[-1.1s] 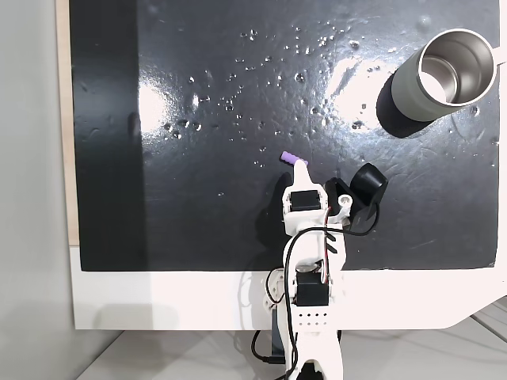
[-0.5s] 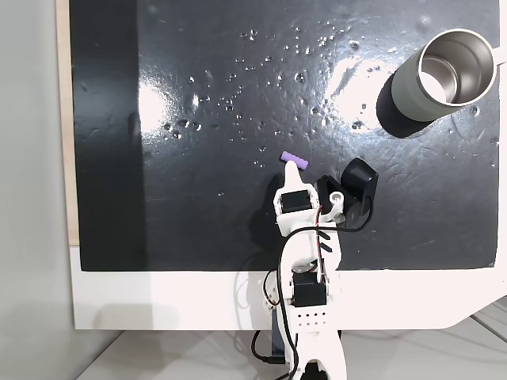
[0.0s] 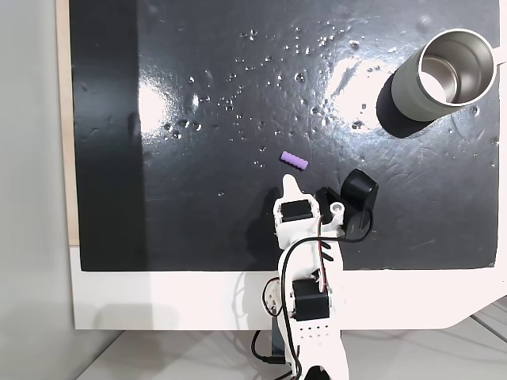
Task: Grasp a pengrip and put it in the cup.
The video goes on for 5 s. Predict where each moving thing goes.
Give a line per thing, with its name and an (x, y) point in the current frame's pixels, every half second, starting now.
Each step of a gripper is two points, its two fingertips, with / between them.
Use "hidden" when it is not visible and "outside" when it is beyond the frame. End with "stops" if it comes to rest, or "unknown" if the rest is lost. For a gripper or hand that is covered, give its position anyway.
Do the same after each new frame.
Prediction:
purple pen grip: (294, 161) (294, 161) (294, 161) (294, 161) (294, 161) (294, 161) (294, 166) (297, 168) (323, 149) (382, 109) (442, 76)
gripper: (294, 177)/(294, 177) (303, 174)/(303, 174) (308, 169)/(308, 168) (309, 155)/(311, 144) (304, 165)/(308, 145) (300, 172)/(302, 150) (299, 173)/(301, 158) (301, 173)/(302, 172) (326, 159)/(326, 157) (399, 93)/(400, 91) (450, 76)/(450, 74)

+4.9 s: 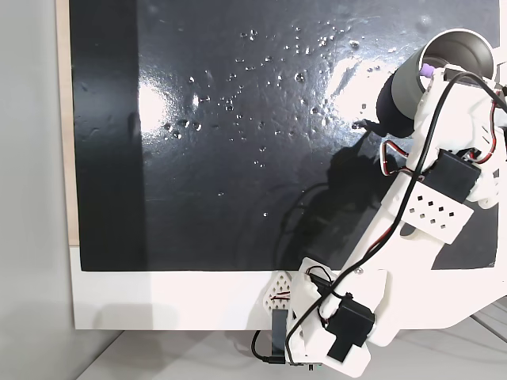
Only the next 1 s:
purple pen grip: (439, 76) (452, 74) hidden
gripper: (446, 75)/(447, 74) (460, 73)/(461, 71) (460, 72)/(483, 24)

